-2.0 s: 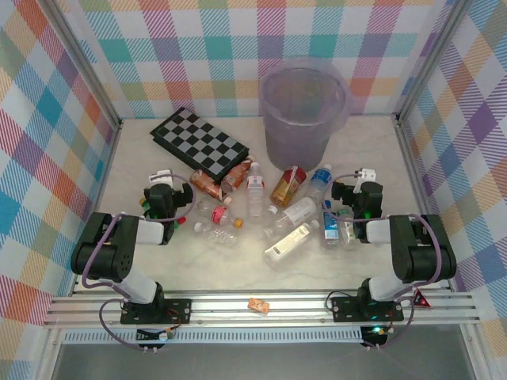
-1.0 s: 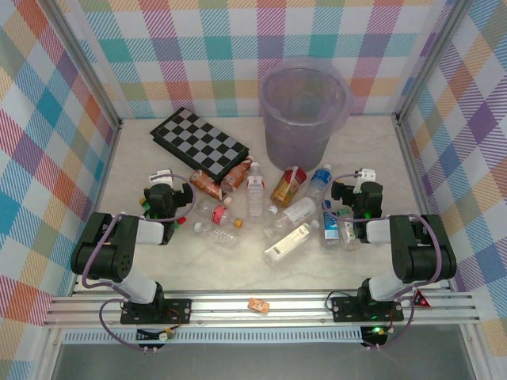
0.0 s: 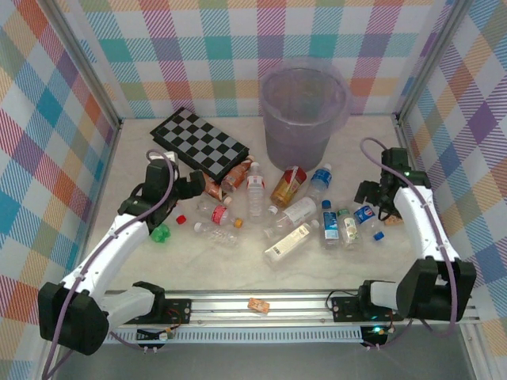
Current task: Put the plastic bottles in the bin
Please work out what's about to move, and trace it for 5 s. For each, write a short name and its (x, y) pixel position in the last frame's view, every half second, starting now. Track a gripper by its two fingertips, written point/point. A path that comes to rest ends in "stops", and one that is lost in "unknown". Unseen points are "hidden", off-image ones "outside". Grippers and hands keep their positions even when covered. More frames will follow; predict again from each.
small clear bottle with blue label and blue cap: (367, 220) (366, 216) (363, 209) (363, 189) (357, 137) (337, 83) (309, 82) (301, 101) hidden hidden hidden
robot's left gripper: (169, 183)/(197, 177) (177, 189)/(204, 182) (179, 188)/(205, 179) (182, 190)/(207, 180) (185, 188)/(210, 177) (183, 195)/(209, 186) (188, 204)/(214, 196) (208, 206)/(233, 208) (239, 216)/(262, 229) (271, 229)/(290, 247) (273, 238)/(291, 258)
robot's right gripper: (363, 199)/(391, 209) (353, 209)/(378, 218) (354, 208)/(371, 214) (358, 195)/(372, 200) (361, 138)/(375, 144) (330, 81)/(342, 84) (297, 86)/(308, 89) (289, 104)/(303, 106) (286, 103)/(311, 104) (316, 107)/(347, 114) (326, 162)/(350, 177)

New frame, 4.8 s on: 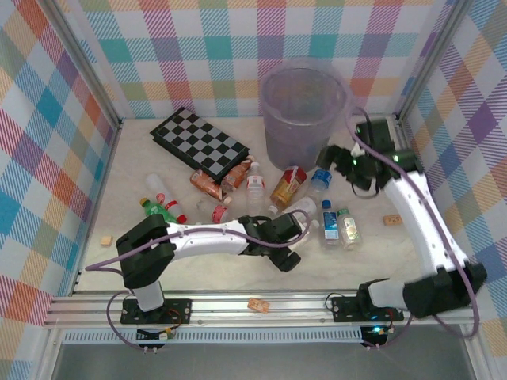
square clear bottle with cream label: (289, 244) (291, 242) (293, 239) (297, 218) (284, 207) (284, 201) (289, 163) (298, 107) (312, 81) (309, 93) (307, 105)
robot's left gripper: (274, 239)/(292, 259) (274, 241)/(289, 256) (277, 245)/(288, 255) (277, 225)/(289, 236) (271, 218)/(284, 226) (269, 216)/(286, 226) (244, 212)/(270, 224) (185, 219)/(215, 217) (158, 232)/(186, 222) (159, 228)/(180, 214) (158, 227)/(179, 213)
robot's right gripper: (322, 162)/(349, 176) (320, 159)/(342, 171) (319, 156)/(340, 163) (309, 181)/(327, 187) (281, 191)/(293, 197) (281, 191)/(290, 196) (286, 151)/(299, 153) (299, 89)/(313, 90) (312, 62)/(327, 64) (302, 88)/(315, 90) (298, 101)/(310, 104)

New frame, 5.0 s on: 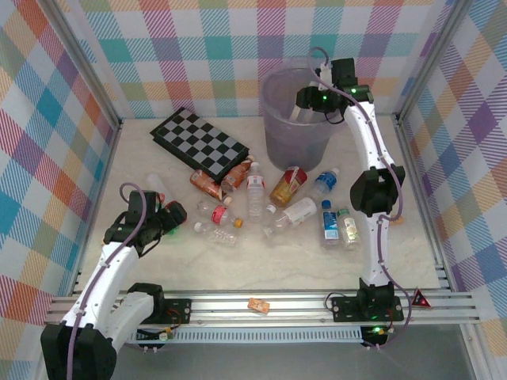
square clear bottle with cream label: (307, 105) (295, 120) (303, 128) hidden hidden hidden hidden hidden hidden hidden hidden
green bottle with yellow cap: (159, 217) (159, 217) (159, 217) (160, 217) hidden (189, 190) (218, 188) (250, 186) (251, 180) (266, 151) (297, 103)
robot's left gripper: (158, 227)/(179, 213) (156, 229)/(181, 214) (158, 231)/(182, 216) (159, 230)/(178, 215) (162, 226)/(174, 215) (163, 216)/(175, 206) (227, 200)/(239, 198) (246, 202)/(256, 202) (245, 199)/(258, 200) (238, 202)/(257, 204) (233, 211)/(253, 212)
robot's right gripper: (298, 101)/(310, 104) (297, 98)/(315, 101) (303, 92)/(323, 95) (304, 148)/(320, 157) (303, 147)/(314, 157) (295, 154)/(308, 163) (257, 174)/(270, 181) (245, 176)/(255, 182) (245, 176)/(253, 180) (258, 153)/(268, 155) (295, 95)/(308, 96)

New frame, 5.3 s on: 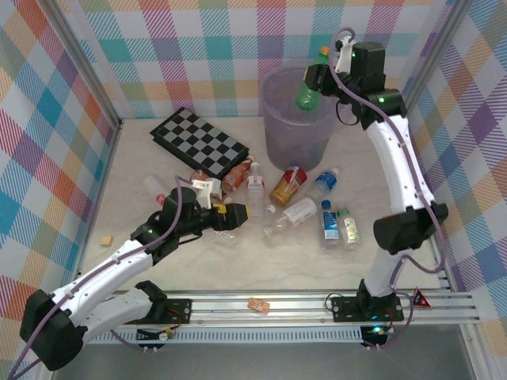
green bottle with yellow cap: (314, 81) (309, 92) (301, 104) (295, 119) (289, 138) (285, 149) stops
water bottle with red-and-white label and white cap: (255, 192) (255, 192) (255, 192) (255, 192) (255, 192) (255, 192) (255, 192) (255, 192) (259, 186) (263, 178) (267, 186)
robot's left gripper: (230, 209)/(249, 210) (221, 213)/(240, 213) (219, 215)/(239, 213) (219, 216)/(240, 213) (219, 217)/(241, 215) (226, 200)/(252, 199) (238, 199)/(263, 198) (242, 207)/(263, 207) (247, 205)/(261, 205) (250, 196)/(264, 198) (255, 208)/(266, 212)
robot's right gripper: (310, 74)/(325, 76) (305, 83)/(318, 86) (294, 103)/(307, 105) (290, 104)/(309, 107) (299, 85)/(319, 88) (317, 112)/(340, 118) (320, 171)/(342, 180) (319, 190)/(340, 199) (318, 192)/(338, 201) (301, 187)/(315, 193) (271, 182)/(284, 189)

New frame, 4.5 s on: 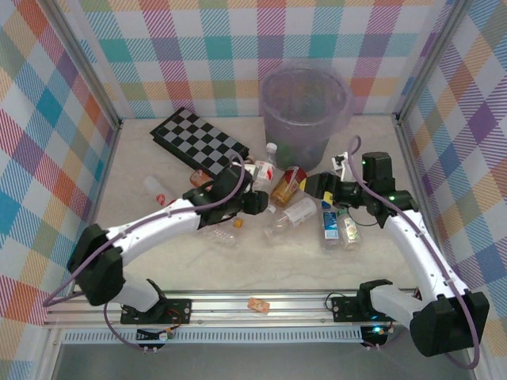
water bottle with red-and-white label and white cap: (263, 178) (267, 186) (271, 192) (275, 187) (288, 170) (310, 127) (322, 90) (310, 89) (302, 108) (301, 111) (296, 117)
robot's left gripper: (250, 196)/(264, 199) (255, 208)/(266, 212) (259, 209)/(270, 214) (254, 207)/(275, 216) (252, 205)/(275, 215) (242, 207)/(266, 215) (225, 213)/(251, 219) (214, 217)/(240, 221) stops
robot's right gripper: (301, 187)/(315, 193) (270, 182)/(284, 188) (269, 180)/(278, 185) (271, 179)/(280, 184) (286, 158)/(296, 162) (315, 113)/(328, 114) (327, 71)/(339, 76) (311, 73)/(323, 77) (295, 97)/(310, 101) (292, 95)/(313, 100) (300, 75)/(324, 78)

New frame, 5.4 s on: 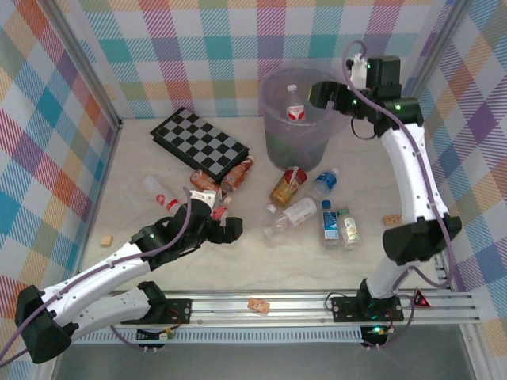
short clear bottle with green neck band: (347, 228) (347, 228) (350, 227) (352, 227) (354, 226) (353, 209) (350, 162) (347, 115) (330, 88) (305, 92) (299, 111)
robot's left gripper: (212, 219)/(239, 222) (214, 222)/(242, 226) (218, 218)/(245, 224) (220, 217)/(247, 223) (220, 217)/(248, 222) (223, 218)/(250, 223) (226, 215)/(253, 220) (220, 215)/(247, 218) (212, 218)/(239, 220) (208, 219)/(235, 221) (207, 220)/(234, 221)
robot's right gripper: (314, 94)/(341, 99) (333, 154)/(362, 163) (341, 221)/(365, 230) (340, 223)/(363, 234) (344, 223)/(360, 232) (347, 217)/(362, 225) (344, 179)/(358, 186) (342, 119)/(354, 126) (330, 82)/(339, 89) (301, 91)/(311, 96) (291, 100)/(305, 105)

